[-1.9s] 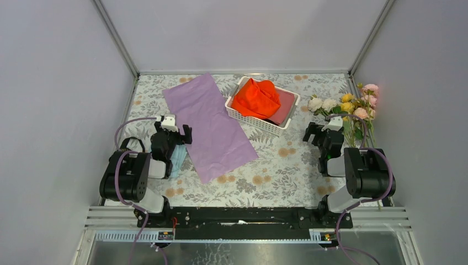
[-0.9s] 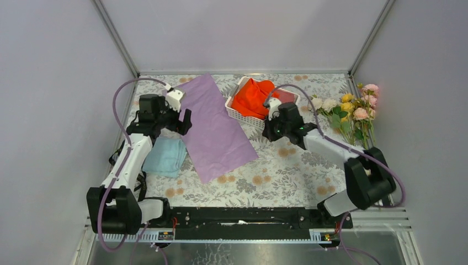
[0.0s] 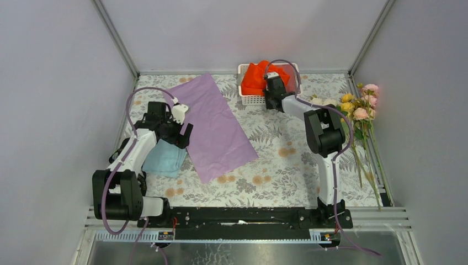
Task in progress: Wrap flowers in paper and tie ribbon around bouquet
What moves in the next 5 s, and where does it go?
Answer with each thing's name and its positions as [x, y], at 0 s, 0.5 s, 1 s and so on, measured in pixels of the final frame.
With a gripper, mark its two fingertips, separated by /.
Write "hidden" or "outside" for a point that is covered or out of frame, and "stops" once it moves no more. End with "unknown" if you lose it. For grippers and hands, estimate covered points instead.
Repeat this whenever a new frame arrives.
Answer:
white basket with orange cloth: [269, 83] [268, 75] [268, 75] [276, 75] [289, 75] [301, 75] [314, 75] stops
robot's left gripper: [173, 135]/[189, 143] [173, 134]/[189, 142] [173, 134]/[189, 142] [174, 136]/[189, 144] [174, 138]/[190, 146] [174, 137]/[189, 145] [173, 137]/[189, 144] [170, 133]/[186, 140] [164, 132]/[181, 137] [162, 131]/[177, 131] [168, 124]/[178, 122]
robot's right gripper: [270, 104]/[270, 104] [267, 96]/[267, 96] [251, 100]/[251, 100] [231, 70]/[231, 70] [250, 74]/[250, 74] [285, 73]/[285, 73] [298, 73]/[298, 73] [241, 80]/[256, 73] [223, 108]/[235, 105] [219, 107]/[225, 106] [218, 110]/[223, 110]

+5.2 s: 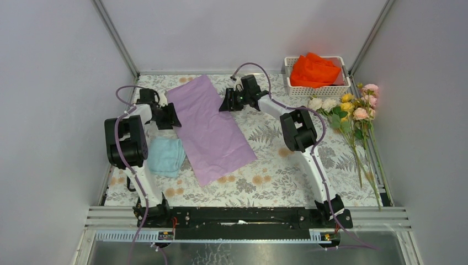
pink and purple wrapping paper: [211, 130] [211, 130] [212, 130] [213, 130] [212, 128] [219, 112] [226, 95] [236, 86] [248, 83] [260, 79] [261, 80]
robot's left gripper: [172, 127]/[180, 124] [174, 124]/[180, 122] [177, 121]/[180, 120] [186, 118]/[186, 118] [191, 108]/[191, 108] [192, 107]/[192, 107] [187, 107]/[201, 109] [227, 141]/[234, 158] [231, 147]/[235, 165] [266, 141]/[269, 160] [278, 140]/[283, 157]
robot's right gripper: [219, 111]/[225, 111] [220, 111]/[225, 111] [221, 112]/[226, 111] [230, 108]/[240, 106] [192, 140]/[207, 127] [213, 123]/[213, 123] [242, 94]/[242, 94] [263, 77]/[263, 77] [286, 86]/[286, 86] stops

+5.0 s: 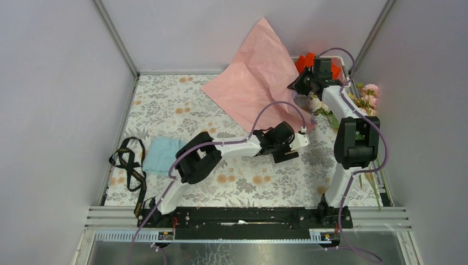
pink and purple wrapping paper: [261, 81] [261, 81] [269, 86] [250, 106] [248, 130] [249, 131] [251, 132] [253, 133] [244, 137] stops
robot's left gripper: [278, 140]/[282, 156] [271, 144]/[271, 144] [220, 114]/[220, 114] [182, 112]/[182, 112] [188, 118]/[188, 118] [187, 122]/[187, 122] [186, 125]/[186, 125] [177, 109]/[182, 123] [138, 101]/[151, 116] [163, 112]/[179, 124] [174, 118]/[190, 128]
robot's right gripper: [288, 87]/[288, 87] [290, 89]/[290, 89] [297, 89]/[297, 89] [272, 140]/[272, 140] [275, 137]/[297, 141] [306, 121]/[321, 132] [301, 119]/[301, 119] [308, 127]/[308, 127] [324, 113]/[337, 121] [340, 125]/[350, 128] [339, 128]/[348, 129]

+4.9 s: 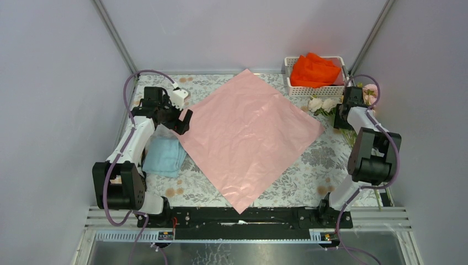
white flower stem: [335, 119] [335, 119] [336, 118] [355, 87] [347, 69] [287, 87] [237, 103] [241, 107] stops
yellow flower stem: [351, 126] [351, 126] [351, 126] [349, 125] [347, 124] [347, 124] [348, 124] [350, 124] [350, 124] [350, 121] [354, 111]
robot's left gripper: [174, 118]/[189, 128] [175, 119]/[190, 128] [175, 119]/[190, 128] [175, 118]/[190, 128] [173, 117]/[189, 126] [170, 118]/[187, 128] [169, 121]/[185, 131] [169, 121]/[185, 131] [168, 126]/[184, 135] [162, 125]/[180, 134] [162, 125]/[180, 134]
robot's right gripper: [340, 128]/[348, 129] [336, 128]/[343, 129] [339, 127]/[339, 127] [358, 97]/[358, 97] [357, 75]/[357, 75] [251, 88]/[251, 88] [239, 97]/[241, 97] [314, 98]/[327, 101] [339, 130]/[353, 135] [348, 134]/[350, 135] [351, 118]/[351, 118]

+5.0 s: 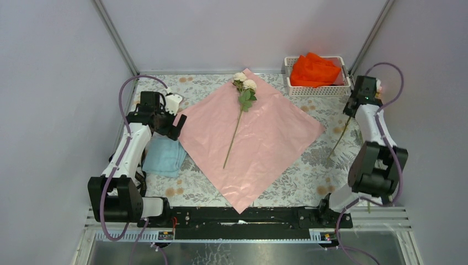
yellow flower stem: [354, 110] [279, 75] [238, 111] stops
peach flower stem: [362, 141] [362, 141] [362, 141] [362, 141] [362, 141] [351, 127] [340, 75] [263, 101] [249, 113] [255, 117] [260, 119]
robot's right gripper: [351, 114]/[351, 114] [278, 88]/[278, 88] [236, 118]/[245, 120] [333, 97]/[352, 105] [351, 132]/[368, 142] [350, 133]/[350, 133] [339, 82]/[339, 82] [247, 98]/[247, 98] [269, 94]/[287, 91] [347, 113]/[364, 113] [355, 117]/[370, 117]

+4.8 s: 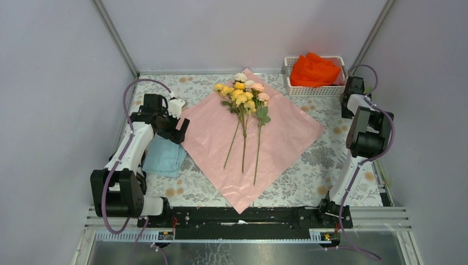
peach flower stem: [260, 119] [260, 119] [260, 119] [260, 119] [260, 119] [260, 119] [260, 119] [253, 117] [250, 116] stops
pink flower stem: [364, 123] [364, 123] [341, 90] [318, 57] [256, 95] [233, 117] [215, 122] [216, 120] [222, 117] [227, 117] [230, 113]
robot's left gripper: [167, 131]/[184, 139] [166, 133]/[183, 141] [166, 133]/[183, 141] [166, 129]/[183, 138] [166, 132]/[182, 141] [186, 139]/[194, 146] [213, 146]/[214, 148] [227, 142]/[229, 145] [222, 130]/[225, 135] [203, 110]/[206, 112] [217, 110]/[220, 113]
robot's right gripper: [352, 117]/[368, 117] [360, 117]/[366, 116] [373, 109]/[373, 109] [356, 54]/[356, 54] [246, 90]/[246, 90] [238, 98]/[248, 98] [266, 125]/[267, 125] [254, 132]/[254, 132] [259, 125]/[260, 125] [258, 107]/[259, 107] [248, 107]/[250, 107]

